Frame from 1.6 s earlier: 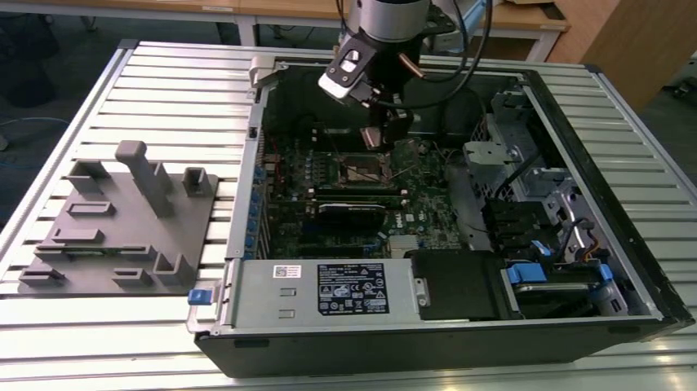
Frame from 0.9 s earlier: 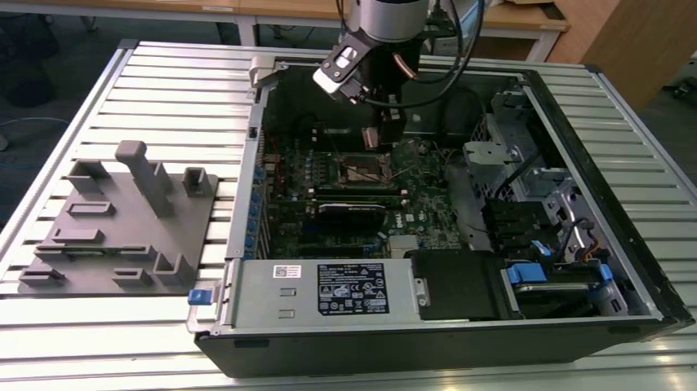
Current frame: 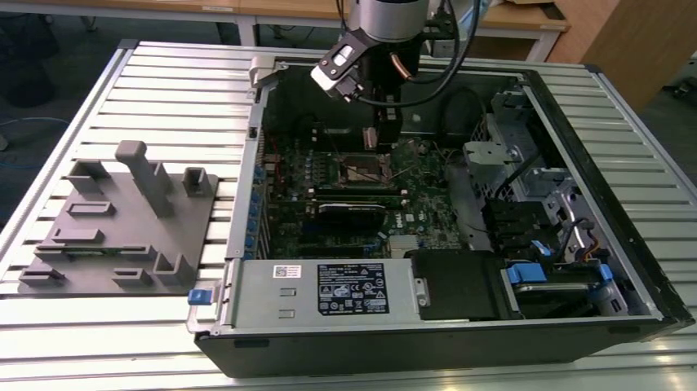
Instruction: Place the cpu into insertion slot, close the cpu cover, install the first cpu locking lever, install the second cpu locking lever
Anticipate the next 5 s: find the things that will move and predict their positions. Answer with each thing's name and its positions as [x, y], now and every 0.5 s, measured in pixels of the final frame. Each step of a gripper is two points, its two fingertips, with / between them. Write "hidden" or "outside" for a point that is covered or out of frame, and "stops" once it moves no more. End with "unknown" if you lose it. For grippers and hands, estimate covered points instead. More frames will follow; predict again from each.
square silver CPU: [378, 137] [378, 137] [377, 137] [376, 139] [375, 141] [372, 142] [372, 143] [371, 145] [369, 148] [367, 150] [365, 152]
gripper: [382, 159]/[380, 139] [381, 159]/[379, 139] [381, 159]/[379, 139] [380, 160]/[377, 140] [378, 163]/[375, 142] [376, 164]/[374, 143] [375, 164]/[373, 144] [375, 166]/[372, 145] [373, 168]/[371, 148] [371, 170]/[369, 150] [369, 172]/[367, 152]

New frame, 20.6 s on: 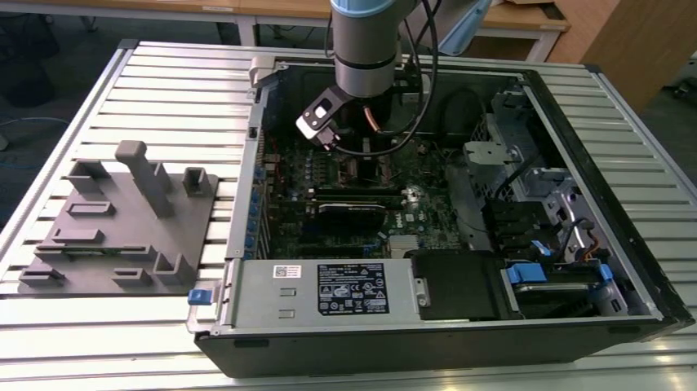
gripper: [365, 189]/[363, 166] [365, 188]/[363, 165] [365, 185]/[363, 163] [365, 185]/[363, 162] [365, 185]/[363, 162] [365, 183]/[363, 164] [365, 180]/[364, 168] [365, 176]/[364, 172] stops

